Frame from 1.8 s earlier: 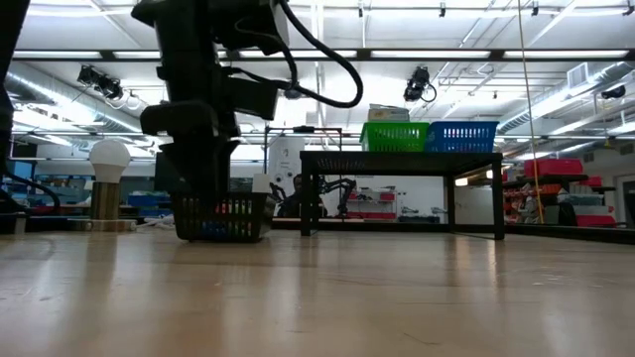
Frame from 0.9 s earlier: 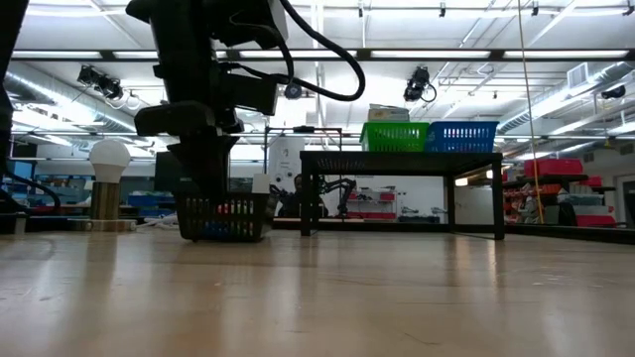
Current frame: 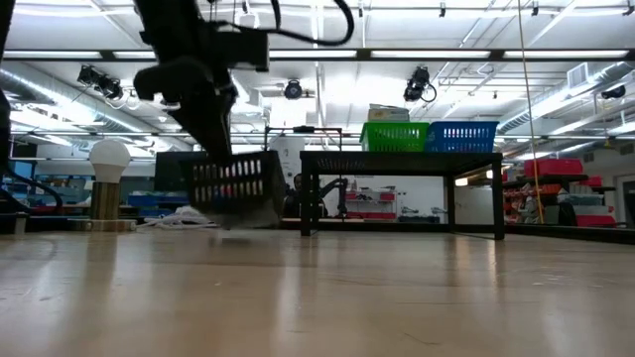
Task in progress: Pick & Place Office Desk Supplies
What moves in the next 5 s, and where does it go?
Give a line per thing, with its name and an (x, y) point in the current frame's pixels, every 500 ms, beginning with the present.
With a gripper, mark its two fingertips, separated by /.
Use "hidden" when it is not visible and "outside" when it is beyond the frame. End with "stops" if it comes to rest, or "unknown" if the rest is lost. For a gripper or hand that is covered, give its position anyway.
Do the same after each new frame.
black plastic basket: (235, 188) (235, 167) (234, 145) (270, 119) (301, 122) (311, 127) (321, 132) (329, 136) (325, 136) (328, 135) (330, 134)
robot's left gripper: (227, 169)/(226, 170) (229, 158)/(229, 158) (232, 128)/(232, 129) (265, 103)/(265, 103) (295, 105)/(295, 105) (309, 112)/(309, 112) (328, 117)/(328, 117) (330, 128)/(330, 128) (321, 123)/(321, 124) (325, 125)/(325, 125) (329, 124)/(329, 124)

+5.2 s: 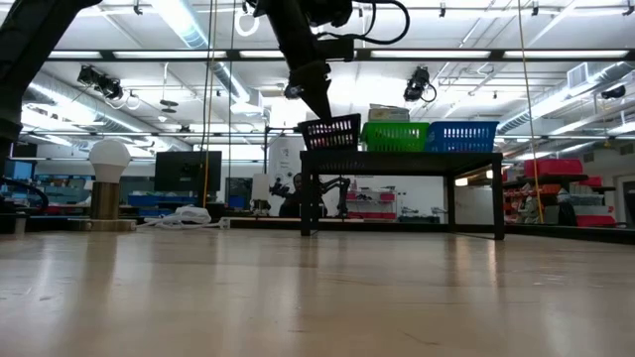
robot's left gripper: (329, 123)/(329, 124) (334, 121)/(335, 122) (335, 118)/(335, 122) (356, 69)/(356, 68) outside outside outside (118, 24)/outside (103, 39)/(42, 9) (62, 34)/outside (75, 37)/outside
robot's right gripper: outside outside outside outside outside outside outside outside outside/(543, 5) (562, 27)/(528, 56) (538, 59)/(513, 79)

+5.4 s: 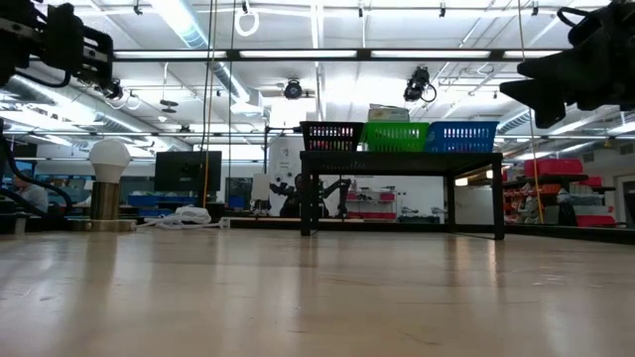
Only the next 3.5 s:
robot's left gripper: (65, 13)/outside (136, 90)/(100, 73) (161, 77)/(136, 61) (172, 61)/(152, 47) stops
robot's right gripper: (516, 73)/(500, 90) (504, 81)/(492, 97) (493, 92)/(486, 105) stops

